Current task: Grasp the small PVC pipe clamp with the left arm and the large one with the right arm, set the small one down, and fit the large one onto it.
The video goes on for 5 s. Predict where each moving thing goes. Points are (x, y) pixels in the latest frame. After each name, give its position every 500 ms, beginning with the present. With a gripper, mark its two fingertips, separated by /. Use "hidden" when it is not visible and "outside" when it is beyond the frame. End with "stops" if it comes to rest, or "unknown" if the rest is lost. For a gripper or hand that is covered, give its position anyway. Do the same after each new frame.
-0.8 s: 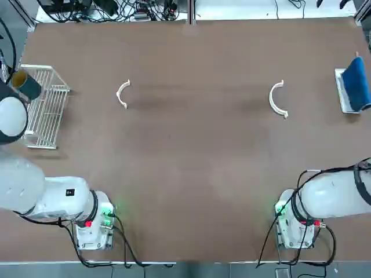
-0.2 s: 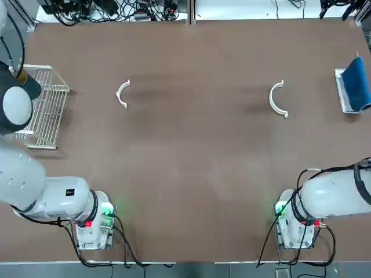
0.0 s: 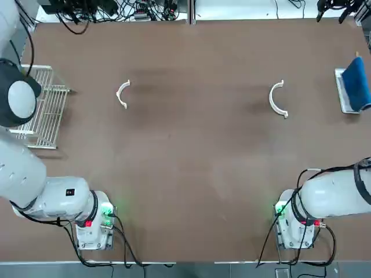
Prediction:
small white pipe clamp: (122, 94) (122, 94) (122, 94) (122, 94) (123, 94) (123, 92) (130, 75) (167, 67) (193, 88) (198, 95) (198, 98)
large white pipe clamp: (277, 100) (277, 100) (277, 100) (277, 100) (277, 100) (278, 100) (278, 100) (280, 91) (287, 58) (276, 39) (258, 30)
left gripper: (77, 23)/(96, 21) (100, 57)/(115, 57) (112, 82)/(125, 82) (113, 89)/(125, 89) (115, 94)/(124, 94) (117, 92)/(122, 92) (123, 75)/(128, 75) (160, 68)/(164, 68) (186, 88)/(191, 88) (191, 96)/(197, 96) (184, 92)/(192, 91)
right gripper: (318, 21)/(340, 23) (293, 42)/(312, 45) (275, 74)/(291, 76) (270, 87)/(283, 89) (267, 97)/(276, 98) (269, 98)/(274, 100) (269, 98)/(274, 100) (270, 90)/(275, 91) (277, 57)/(281, 58) (266, 37)/(271, 38) (249, 28)/(253, 29)

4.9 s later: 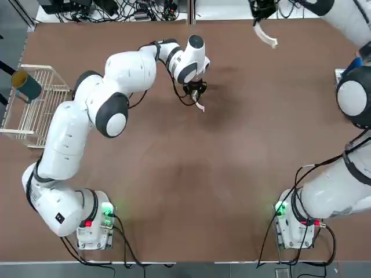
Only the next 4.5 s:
large white pipe clamp: (264, 27) (237, 45) (211, 64) (199, 76) (197, 85) (196, 93) (195, 96) stops
left gripper: (191, 98)/(198, 98) (156, 66)/(169, 66) (121, 35)/(140, 33) outside outside outside outside outside outside outside
right gripper: (254, 24)/(259, 25) (228, 42)/(233, 43) (203, 61)/(207, 62) (191, 73)/(196, 74) (189, 82)/(194, 83) (187, 91)/(193, 92) (186, 89)/(194, 90) (184, 79)/(197, 82) (219, 28)/(236, 33) outside

